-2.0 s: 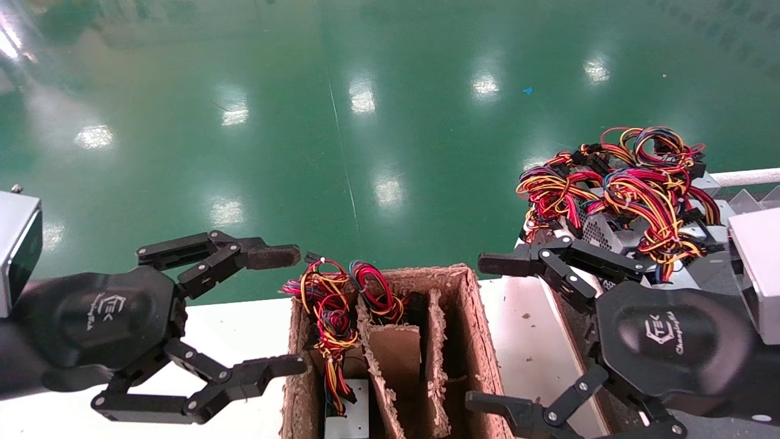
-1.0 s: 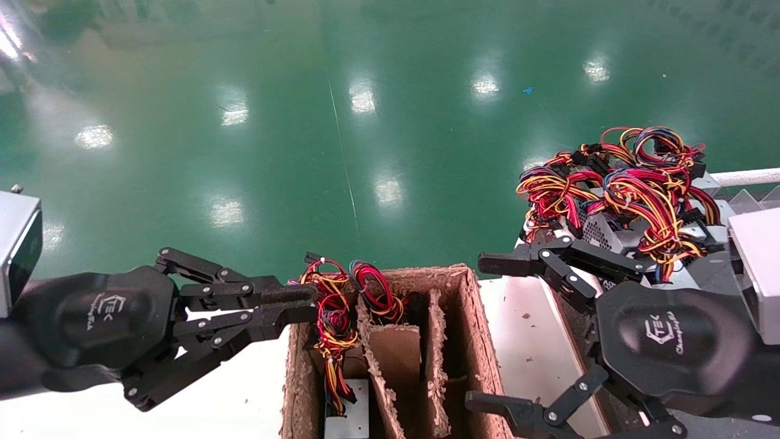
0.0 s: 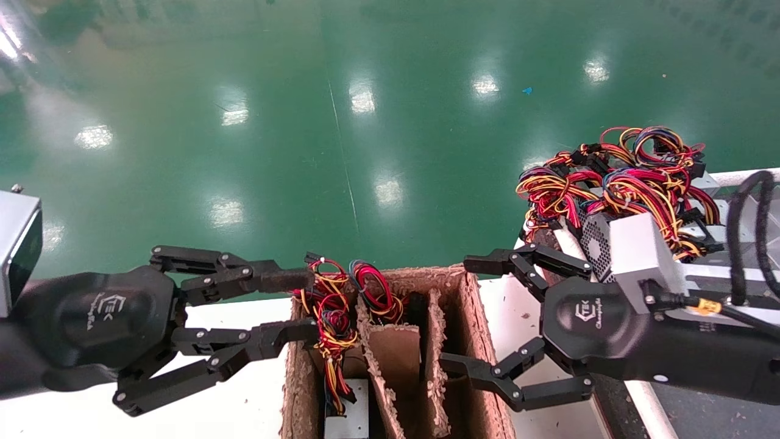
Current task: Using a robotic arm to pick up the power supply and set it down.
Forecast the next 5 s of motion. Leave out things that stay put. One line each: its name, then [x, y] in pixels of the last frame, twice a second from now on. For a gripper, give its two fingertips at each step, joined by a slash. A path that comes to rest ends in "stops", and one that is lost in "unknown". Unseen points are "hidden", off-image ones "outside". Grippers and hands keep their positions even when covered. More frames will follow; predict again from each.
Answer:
gray power supply with colored cables: [344, 385] [344, 385] [344, 385] [344, 385] [344, 385] [343, 386] [343, 386] [345, 375] [347, 357] [359, 324] [410, 255]
robot's left gripper: [312, 318]/[310, 286] [305, 347]/[300, 264] [292, 371]/[288, 249] [289, 376]/[285, 246] stops
robot's right gripper: [433, 384]/[447, 307] [386, 408]/[403, 338] [356, 414]/[376, 349] [328, 395]/[351, 338] [306, 390]/[328, 338] [299, 385]/[315, 350] [302, 376]/[308, 360] [305, 355]/[311, 343] [315, 317]/[321, 303] [319, 288]/[325, 274] [340, 249]/[346, 234]

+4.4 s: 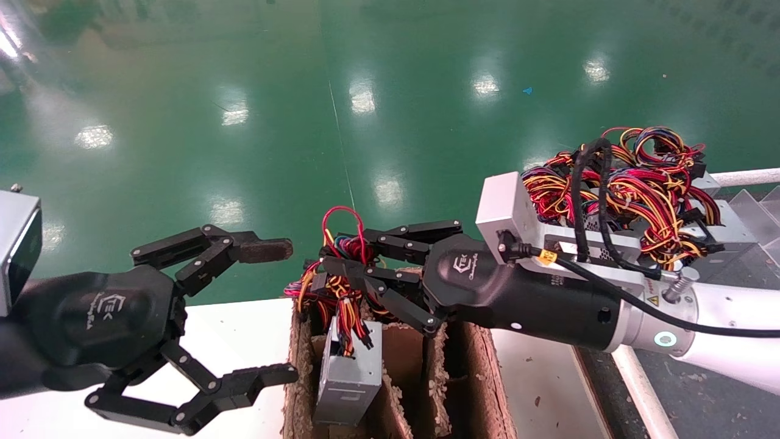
gray power supply with colored cables: [349, 338] [400, 269] [451, 200] hidden hidden hidden hidden hidden [741, 344] [730, 309] [719, 273]
robot's right gripper: [319, 293]/[325, 279] [330, 262]/[336, 248] [409, 160]/[415, 144] outside outside outside outside outside outside [762, 193]/[771, 185] [725, 194]/[734, 186]

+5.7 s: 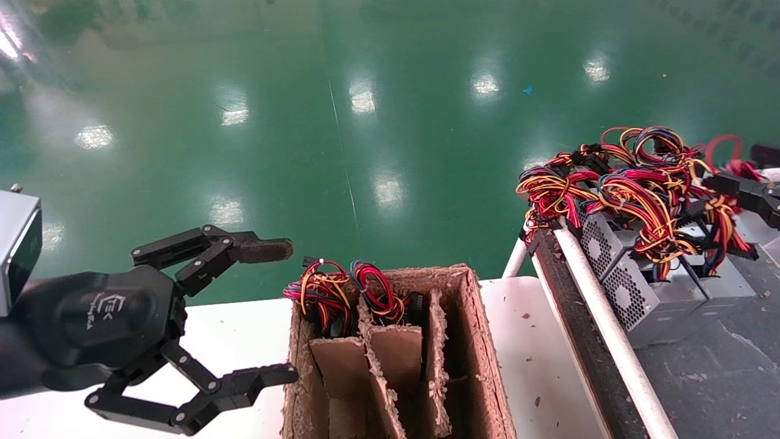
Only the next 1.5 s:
robot's right gripper: [706, 193]/[725, 177] [665, 193]/[698, 155] [601, 232]/[631, 175] [547, 279]/[568, 208]

